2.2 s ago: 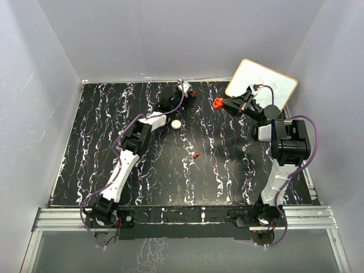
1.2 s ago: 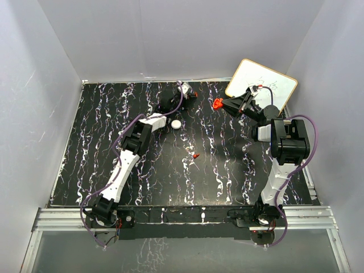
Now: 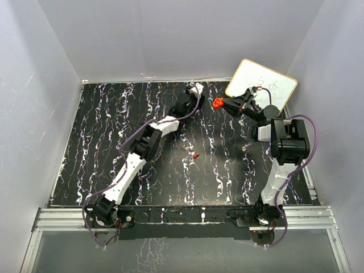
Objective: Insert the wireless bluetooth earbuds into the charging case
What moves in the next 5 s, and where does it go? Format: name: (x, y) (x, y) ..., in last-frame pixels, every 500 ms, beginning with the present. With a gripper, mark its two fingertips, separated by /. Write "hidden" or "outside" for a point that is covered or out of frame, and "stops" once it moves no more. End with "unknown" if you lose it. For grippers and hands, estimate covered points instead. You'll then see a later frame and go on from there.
orange charging case: (218, 103) (218, 103) (218, 103) (218, 103) (218, 103) (218, 103) (217, 104) (216, 105) (212, 107) (206, 112) (200, 118)
orange earbud: hidden hidden hidden hidden hidden hidden hidden (193, 106) (185, 121) (181, 133) (179, 141)
robot's left gripper: (196, 92)/(204, 97) (189, 90)/(197, 93) (191, 91)/(197, 94) (194, 93)/(195, 94) (193, 94)/(195, 95) (191, 99)/(193, 100) (192, 104)/(194, 105) (194, 103)/(195, 105) (186, 120)/(188, 122) (181, 133)/(182, 135) (180, 140)/(181, 142)
robot's right gripper: (221, 101)/(220, 103) (222, 100)/(220, 103) (222, 100)/(220, 103) (222, 100)/(220, 103) (222, 100)/(220, 103) (222, 100)/(220, 103) (222, 100)/(220, 103) (219, 103)/(218, 105) (215, 105)/(214, 107) (208, 110)/(208, 111) (202, 116)/(202, 118)

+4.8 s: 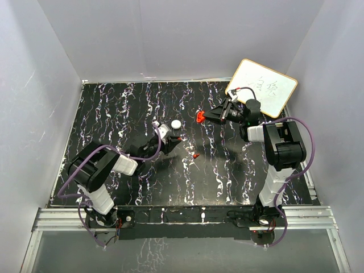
orange earbud: (179, 139) (179, 144) (178, 148) (177, 153) (176, 155) (176, 155) (176, 155) (176, 155) (176, 155) hidden hidden
robot's left gripper: (180, 138)/(181, 140) (179, 144)/(181, 145) (179, 148)/(180, 150) (178, 151)/(181, 155) (171, 128)/(180, 137) (175, 135)/(182, 142) (172, 138)/(183, 148) (170, 140)/(183, 149) (168, 138)/(183, 147) (170, 143)/(183, 152) (171, 147)/(182, 153)

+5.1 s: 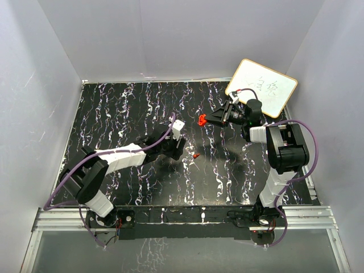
robot's left gripper: (172, 146)/(182, 153) (176, 151)/(183, 154) (175, 152)/(182, 155) (175, 153)/(180, 155) (176, 153)/(180, 154) (175, 153)/(180, 154) (177, 154)/(180, 155) (176, 153)/(179, 154) (178, 137)/(181, 137) (177, 116)/(180, 116) (180, 103)/(181, 103)

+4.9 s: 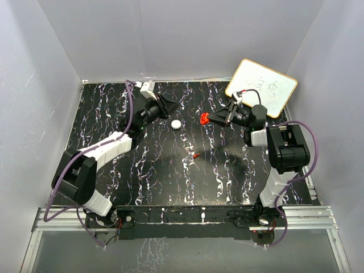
orange charging case: (205, 118) (199, 120) (196, 120) (195, 120) (195, 119) (195, 119) (194, 119) stops
orange earbud: hidden (185, 108) (187, 110) (189, 112) (192, 112) (192, 113) (192, 114) (191, 114) stops
robot's left gripper: (179, 104)/(181, 104) (185, 105)/(186, 105) (186, 106)/(186, 105) (189, 109)/(189, 108) (191, 109)/(192, 109) (193, 109)/(193, 109) (191, 110)/(191, 110) (191, 111)/(191, 110) (191, 113)/(191, 113) stops
robot's right gripper: (206, 117)/(206, 118) (200, 119)/(200, 121) (198, 119)/(197, 121) (198, 118)/(197, 120) (198, 117)/(197, 119) (197, 117)/(197, 119) (197, 116)/(196, 119) (195, 119)/(195, 120) stops

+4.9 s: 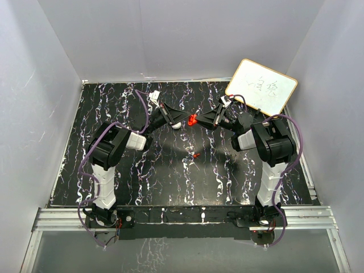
robot's left gripper: (190, 114)/(191, 113) (190, 114)/(191, 113) (189, 114)/(190, 113) (188, 113)/(188, 112) (174, 110)/(175, 108) (177, 111)/(179, 110) (185, 117)/(187, 117) (186, 119)/(189, 120) (188, 121)/(191, 121) (189, 120)/(192, 121) (190, 118)/(193, 119)

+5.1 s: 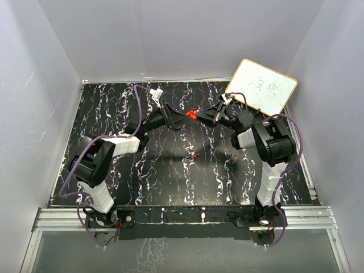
orange charging case: (192, 115) (193, 115) (193, 115) (196, 115) (205, 115) (215, 115) stops
orange earbud: (189, 114) (190, 113) (191, 113) (195, 113) (204, 113) (213, 113) stops
robot's left gripper: (190, 117)/(193, 118) (188, 114)/(192, 115) (188, 112)/(192, 113) (176, 120)/(183, 120) (185, 143)/(196, 149) (188, 157)/(201, 163) (192, 163)/(204, 168) (190, 161)/(204, 166) (181, 154)/(196, 161) stops
robot's right gripper: (195, 114)/(194, 116) (195, 114)/(194, 116) (195, 114)/(194, 116) (198, 113)/(198, 115) (211, 115)/(211, 116) (218, 113)/(218, 115) stops

